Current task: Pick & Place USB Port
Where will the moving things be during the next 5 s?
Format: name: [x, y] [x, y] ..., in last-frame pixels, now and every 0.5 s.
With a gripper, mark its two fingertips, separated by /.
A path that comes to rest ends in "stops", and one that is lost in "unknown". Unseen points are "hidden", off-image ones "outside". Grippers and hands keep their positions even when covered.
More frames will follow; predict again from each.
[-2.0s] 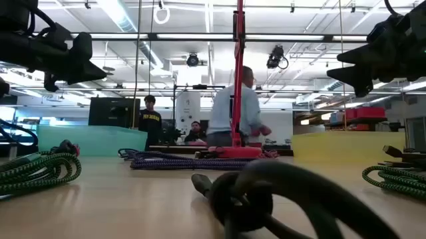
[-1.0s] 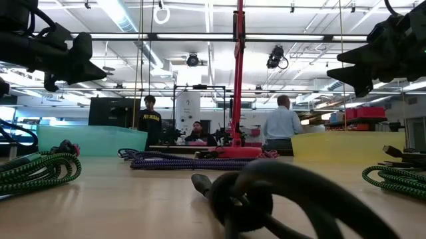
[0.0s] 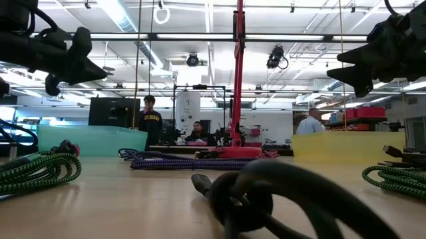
dark purple coiled cable: [140, 155] [140, 155] [140, 155] [140, 155] [140, 155] [140, 155] [140, 155] [139, 155] [137, 155] [158, 130] [195, 87]
robot's left gripper: [106, 76]/[107, 74] [114, 78]/[114, 76] [114, 75]/[115, 74] [115, 74]/[116, 72] [133, 37]/[134, 36] [147, 109]/[148, 109] [140, 145]/[147, 146] [139, 147]/[147, 148] [136, 158]/[144, 161] [146, 158]/[147, 158] [214, 83]/[214, 83]
robot's right gripper: [337, 61]/[327, 76] [337, 61]/[327, 76] [326, 47]/[326, 62] [335, 64]/[344, 76] [322, 47]/[324, 64] [309, 51]/[308, 69] [308, 53]/[308, 69] [308, 53]/[308, 70] [308, 53]/[308, 70] [307, 57]/[309, 73] [307, 57]/[306, 75]

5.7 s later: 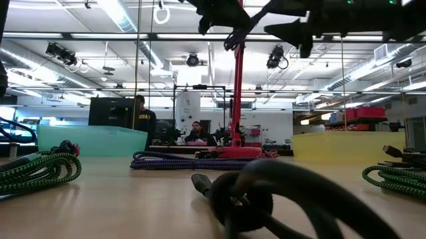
dark purple coiled cable: [248, 27] [252, 35] [255, 42] [305, 70] [345, 98] [349, 112] hidden hidden hidden hidden hidden
robot's left gripper: [252, 25]/[252, 24] [250, 27]/[251, 26] [239, 36]/[241, 33] [173, 66]/[174, 66] [131, 84]/[132, 85] [131, 91]/[132, 93] [137, 88]/[138, 90] stops
robot's right gripper: [263, 10]/[263, 29] [249, 16]/[251, 26] [251, 35]/[251, 36] [304, 71]/[305, 72] [343, 97]/[344, 98] [334, 99]/[351, 99] [292, 87]/[305, 96] [267, 113]/[280, 123] [260, 127]/[276, 137] [262, 132]/[280, 137] [254, 147]/[275, 151]

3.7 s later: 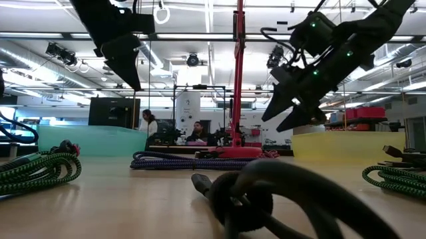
pink coiled cable: [268, 155] [268, 155] [268, 155] [268, 155] [271, 153] [291, 137] [338, 88] [342, 91] [338, 99] hidden hidden
robot's right gripper: [262, 120]/[276, 131] [260, 125]/[276, 135] [254, 140]/[273, 144] [255, 149]/[277, 154] [269, 161]/[278, 161] [281, 132]/[282, 132] [339, 91]/[340, 90] [342, 94]/[343, 94] [338, 102]/[342, 101] [326, 106]/[337, 104] [276, 86]/[285, 91]

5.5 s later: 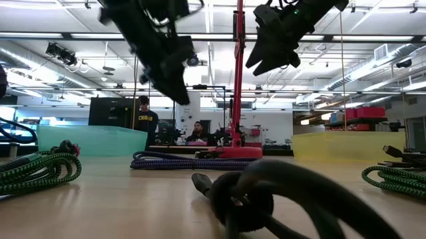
small black cable: [208, 155] [208, 155] [208, 155] [210, 155] [183, 136] [113, 94] [97, 94] [97, 102] hidden hidden hidden
robot's left gripper: [186, 106]/[190, 105] [197, 146]/[207, 144] [206, 156]/[217, 154] [211, 161]/[212, 161] [188, 140]/[189, 140] [106, 89]/[107, 89] [86, 99]/[88, 99] [89, 101]/[101, 101] [106, 105]/[117, 101] [86, 92]/[76, 79] [84, 97]/[54, 98]
robot's right gripper: [248, 67]/[255, 74] [247, 67]/[254, 73] [247, 67]/[254, 73] [246, 65]/[253, 71] [256, 90]/[264, 95] [258, 97]/[266, 102] [247, 83]/[255, 90] [246, 78]/[254, 86] [246, 78]/[254, 86] [246, 79]/[254, 86] [244, 76]/[252, 84]

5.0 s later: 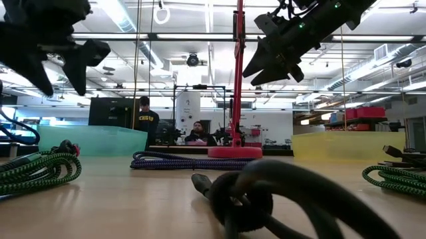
black and red coiled cable: [65, 151] [65, 151] [65, 151] [66, 152] [110, 100] [119, 50] [97, 39] [93, 58] hidden hidden hidden
robot's left gripper: [84, 97]/[54, 98] [77, 132]/[44, 138] [85, 145]/[54, 153] [71, 160]/[58, 163] [119, 111]/[116, 111] [128, 50]/[130, 50] [96, 42]/[98, 42] [91, 65]/[94, 64] [101, 100]/[104, 99] [96, 107]/[104, 104] [109, 97]/[120, 89]

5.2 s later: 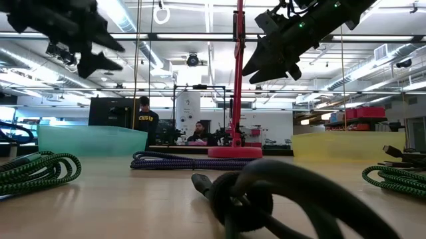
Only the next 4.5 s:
green braided cable: hidden hidden hidden hidden hidden [9, 149] [66, 96] [148, 24] [176, 16] [205, 8]
robot's left gripper: [122, 69]/[124, 52] [66, 77]/[66, 57] [4, 93]/outside outside outside outside [93, 76]/[93, 75] [169, 4]/[169, 2] outside outside
robot's right gripper: [243, 74]/[251, 82] [243, 74]/[251, 82] [243, 74]/[251, 82] [243, 74]/[251, 82] [242, 73]/[250, 81] [242, 73]/[250, 81] [237, 64]/[244, 74] outside/[225, 12] outside outside

